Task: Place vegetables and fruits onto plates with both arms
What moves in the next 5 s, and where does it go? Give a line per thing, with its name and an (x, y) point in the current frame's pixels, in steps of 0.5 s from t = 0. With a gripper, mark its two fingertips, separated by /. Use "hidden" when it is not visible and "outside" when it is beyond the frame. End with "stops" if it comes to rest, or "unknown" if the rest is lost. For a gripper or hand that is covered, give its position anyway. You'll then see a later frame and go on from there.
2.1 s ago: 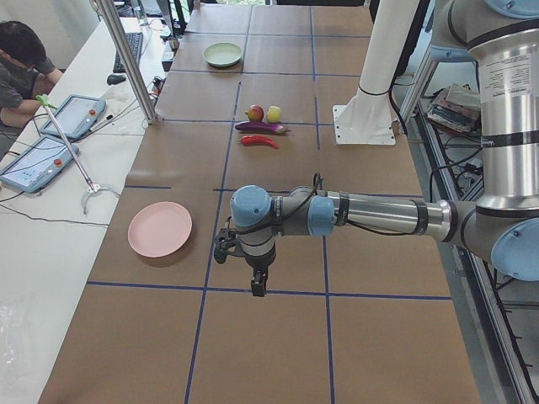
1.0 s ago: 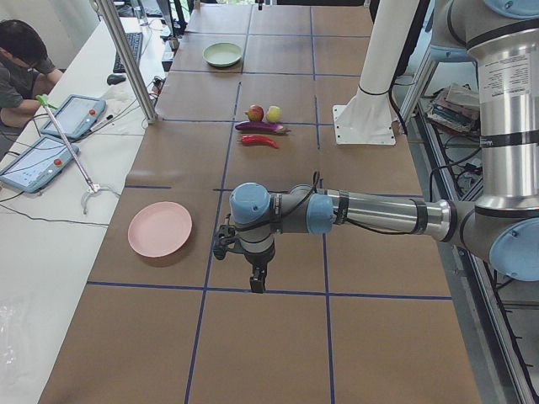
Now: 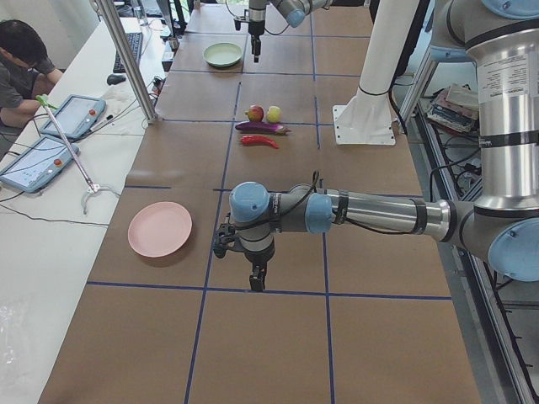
yellow-green peach: (274, 114) (274, 114) (274, 114) (274, 114) (274, 113) (273, 103) (264, 88) (245, 68) (226, 48) stops
robot's right gripper: (257, 66)/(255, 58) (271, 98)/(271, 87) (271, 115)/(271, 102) (270, 119)/(271, 105) (271, 121)/(271, 108) (272, 117)/(272, 105) (262, 90)/(260, 79) (240, 63)/(236, 54) (226, 52)/(222, 45) (228, 51)/(223, 45) (231, 51)/(227, 44)

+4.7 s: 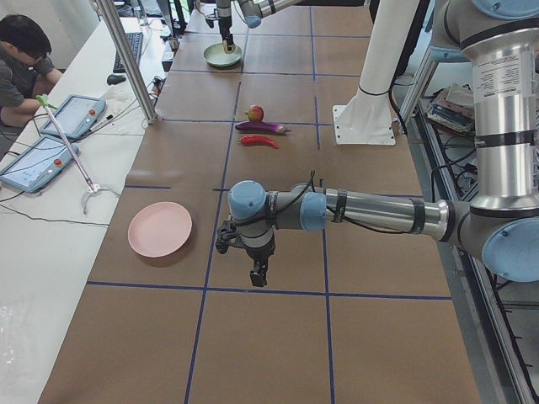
purple eggplant: (261, 128) (261, 128) (261, 128) (261, 128) (261, 128) (259, 125) (257, 123) (253, 121) (220, 129) (185, 178) (151, 227)
robot's left gripper: (263, 283)/(270, 255) (252, 271)/(260, 244) (222, 230)/(234, 207) (231, 174)/(241, 155) (264, 139)/(269, 123) (269, 135)/(272, 120) (273, 133)/(274, 120) (266, 125)/(266, 120) (234, 133)/(234, 128) (190, 176)/(189, 172) (167, 230)/(168, 224)
robot's right gripper: (230, 52)/(225, 45) (231, 49)/(227, 42) (230, 35)/(228, 28) (243, 18)/(243, 11) (252, 15)/(252, 8) stops

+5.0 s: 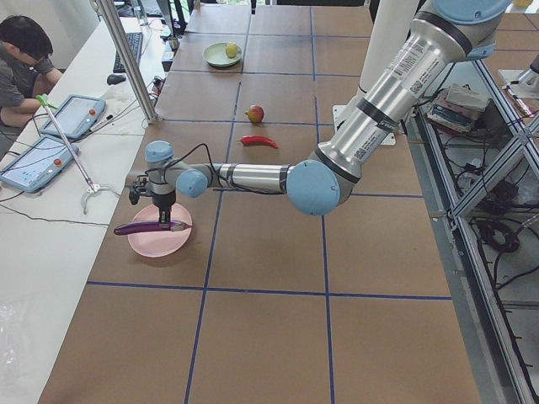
red pomegranate: (255, 114) (255, 114) (255, 114) (255, 114) (255, 114) (255, 114) (255, 114) (255, 114) (252, 111) (239, 98) (227, 76)
robot's left gripper: (167, 229)/(168, 223) (162, 236)/(166, 223) (171, 223)/(176, 202) (186, 207)/(191, 186) (189, 205)/(194, 184) (192, 205)/(196, 184) (193, 204)/(197, 183) (194, 205)/(198, 184) (196, 205)/(199, 184) (199, 204)/(202, 184) (202, 202)/(205, 182)
robot's right gripper: (254, 16)/(253, 9) (254, 17)/(253, 10) (252, 24)/(250, 18) (245, 51)/(243, 44) (249, 80)/(249, 71) (258, 105)/(258, 93) (259, 116)/(258, 102) (257, 121)/(256, 108) (255, 122)/(254, 111) (237, 103)/(237, 93) (220, 68)/(216, 58)

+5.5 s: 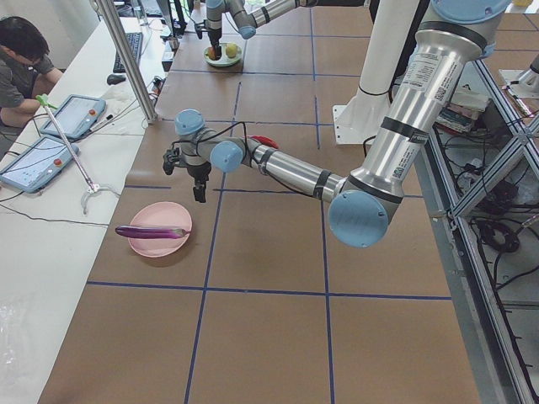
red chili pepper: (259, 141) (259, 141) (259, 141) (259, 141) (259, 141) (259, 141) (247, 141) (211, 165) (184, 190) (177, 202) (170, 215)
robot's left gripper: (203, 202)/(206, 182) (207, 197)/(210, 178) (222, 174)/(225, 157) (238, 152)/(239, 137) (254, 148)/(254, 134) (256, 147)/(256, 136) (249, 143)/(250, 140) (210, 162)/(209, 158) (173, 209)/(173, 204) (160, 225)/(163, 214) (154, 235)/(163, 214)
robot's right gripper: (217, 60)/(214, 52) (218, 57)/(214, 47) (216, 35)/(215, 25) (235, 16)/(233, 8) (253, 17)/(250, 9) (254, 17)/(251, 9) (254, 17)/(251, 10) (256, 18)/(253, 10) stops

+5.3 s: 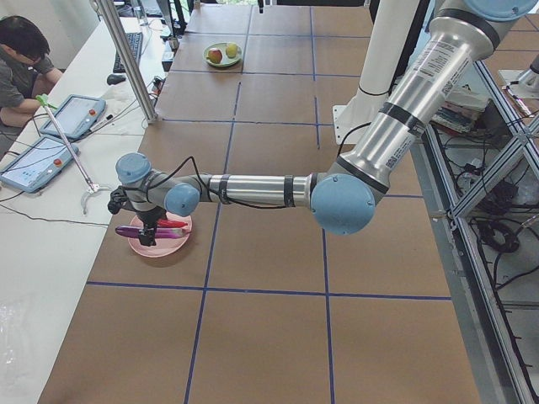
robot's left gripper: (154, 244)/(165, 221) (178, 258)/(190, 232) (233, 283)/(240, 254) (253, 295)/(257, 265) stops
robot's right gripper: (262, 15)/(260, 7) (267, 7)/(266, 1) stops

